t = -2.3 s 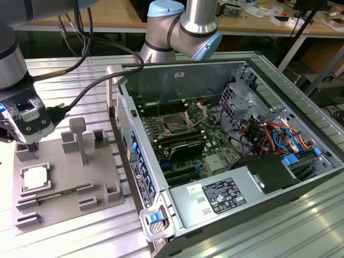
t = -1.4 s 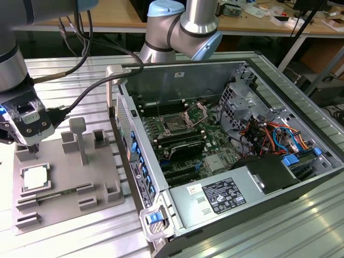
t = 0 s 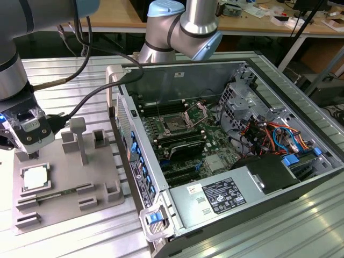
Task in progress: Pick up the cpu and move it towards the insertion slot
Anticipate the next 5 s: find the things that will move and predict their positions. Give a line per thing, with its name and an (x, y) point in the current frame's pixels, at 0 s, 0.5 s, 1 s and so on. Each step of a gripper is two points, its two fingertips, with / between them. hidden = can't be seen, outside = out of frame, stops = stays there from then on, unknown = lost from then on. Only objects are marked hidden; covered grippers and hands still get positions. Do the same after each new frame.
gripper: (34, 153)/(34, 154) (34, 156)/(34, 156) (34, 158)/(34, 158) (34, 161)/(34, 161) (34, 162)/(34, 162) (34, 163)/(33, 163) (34, 165)/(33, 165) (34, 166)/(34, 166) (34, 168)/(34, 168) stops

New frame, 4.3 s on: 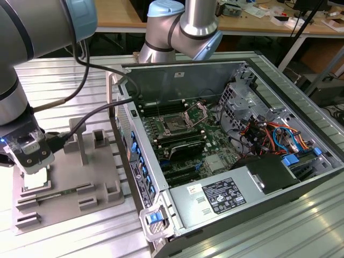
gripper: (34, 168)/(34, 168) (34, 169)/(34, 169) (35, 170)/(34, 170) (35, 171)/(35, 171) (35, 172)/(35, 172) (36, 173)/(36, 173) (36, 174)/(36, 174) (34, 175)/(34, 175) stops

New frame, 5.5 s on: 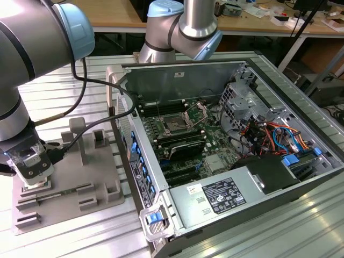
gripper: (35, 176)/(35, 177) (41, 175)/(28, 178) (48, 173)/(20, 179) (49, 172)/(19, 179) (49, 173)/(18, 180) (49, 173)/(19, 180) (50, 174)/(20, 181) (50, 175)/(21, 182) (51, 176)/(22, 183) (51, 176)/(22, 183) (48, 177)/(25, 183)

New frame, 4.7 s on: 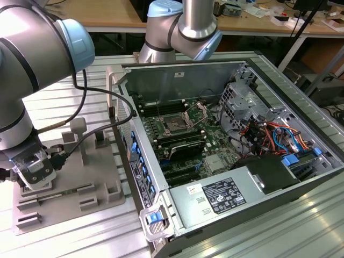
square silver CPU: (36, 178) (36, 178) (36, 178) (36, 177) (35, 176) (35, 176) (35, 175) (35, 175) (34, 174) (34, 172) (34, 171)
gripper: (50, 177)/(23, 183) (48, 177)/(25, 183) (48, 177)/(25, 183) (48, 177)/(25, 183) (48, 176)/(24, 181) (48, 175)/(24, 181) (48, 175)/(24, 181) (47, 174)/(23, 180) (47, 173)/(23, 178) stops

